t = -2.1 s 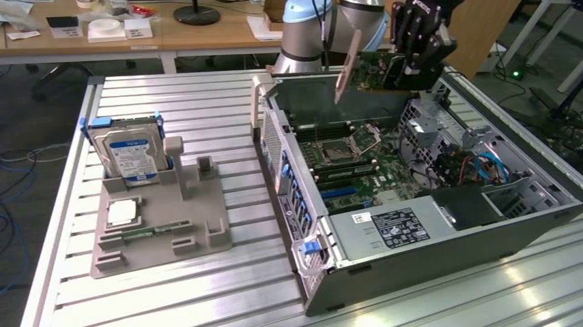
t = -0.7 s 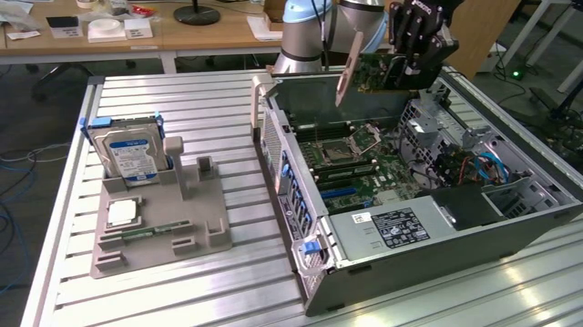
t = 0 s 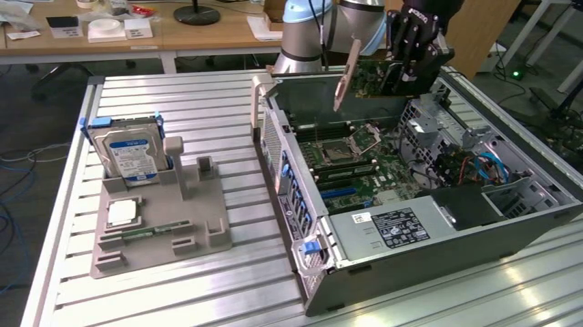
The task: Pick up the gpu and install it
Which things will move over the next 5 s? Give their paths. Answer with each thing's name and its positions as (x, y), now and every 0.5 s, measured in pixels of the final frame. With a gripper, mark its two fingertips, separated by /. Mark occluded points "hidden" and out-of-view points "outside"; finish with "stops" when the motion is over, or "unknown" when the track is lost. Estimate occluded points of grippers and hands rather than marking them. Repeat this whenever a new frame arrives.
graphics card with metal bracket: (389, 78) (387, 82) (385, 86) (383, 89) (381, 92) (379, 96) (377, 99) (375, 103) (373, 107) (372, 110) (370, 113)
black two-finger gripper: (399, 88)/(395, 81) (397, 92)/(394, 84) (395, 95)/(392, 88) (394, 98)/(390, 91) (392, 101)/(388, 94) (390, 105)/(386, 98) (388, 108)/(384, 101) (386, 112)/(382, 105) (384, 116)/(381, 108) (383, 119)/(379, 112) (381, 122)/(377, 114)

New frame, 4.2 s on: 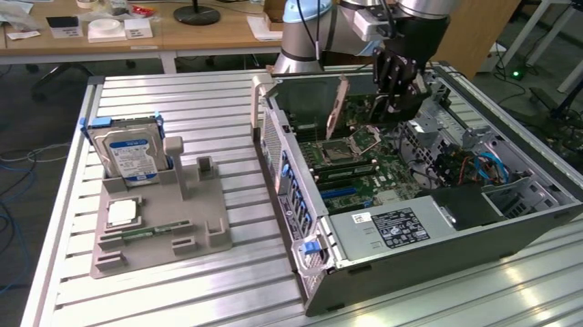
graphics card with metal bracket: (373, 108) (371, 111) (369, 114) (368, 117) (366, 120) (364, 123) (362, 125) (360, 128) (358, 131) (358, 134) (357, 138)
black two-finger gripper: (383, 117)/(380, 110) (382, 120)/(378, 113) (380, 123)/(377, 115) (379, 125)/(375, 118) (377, 128)/(373, 121) (375, 131)/(371, 123) (373, 133)/(369, 126) (371, 136)/(367, 129) (369, 139)/(365, 131) (369, 142)/(365, 135) (368, 146)/(365, 138)

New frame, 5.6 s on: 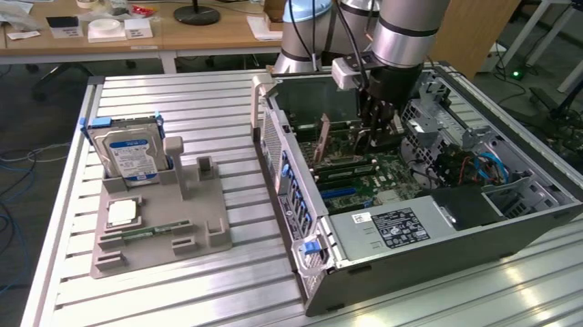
graphics card with metal bracket: (357, 142) (354, 144) (353, 147) (352, 149) (351, 151) (350, 154) (349, 156) (348, 159) (348, 161) stops
black two-finger gripper: (368, 150)/(364, 143) (365, 153)/(361, 145) (364, 156)/(360, 148) (363, 158)/(360, 151) (362, 160)/(358, 153) (361, 163)/(357, 155) (359, 165)/(355, 158) (358, 168)/(355, 161) (357, 170)/(354, 163) (356, 173)/(353, 165) (355, 175)/(352, 168)

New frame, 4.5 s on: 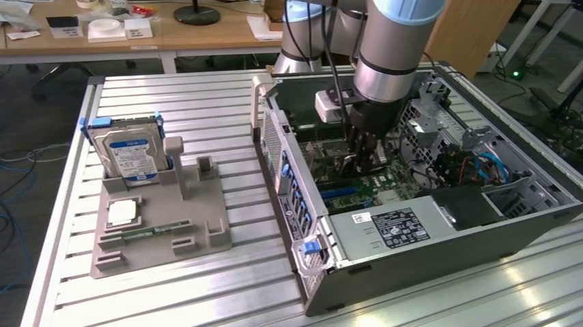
graphics card with metal bracket: (347, 163) (346, 165) (346, 167) (345, 169) (345, 171) (344, 172) (343, 174) (343, 175) stops
black two-finger gripper: (356, 173)/(353, 165) (355, 175)/(352, 168) (354, 177)/(351, 170) (353, 179)/(350, 172) (352, 180)/(349, 173) (351, 181)/(347, 174) (350, 183)/(346, 175) (349, 183)/(345, 176) stops

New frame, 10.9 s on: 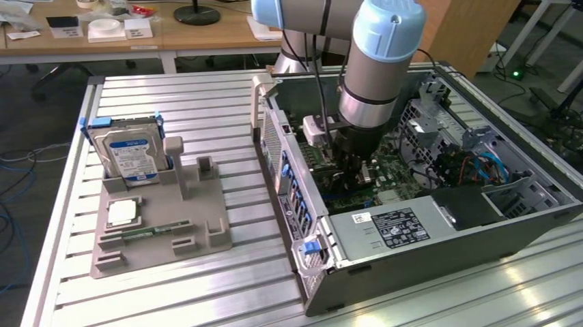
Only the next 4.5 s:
black two-finger gripper: (346, 191)/(343, 183) (346, 192)/(342, 185) (346, 192)/(342, 183) (347, 187)/(343, 177) (349, 183)/(343, 170) (350, 179)/(344, 163) (350, 175)/(345, 160) (349, 169)/(346, 163) stops

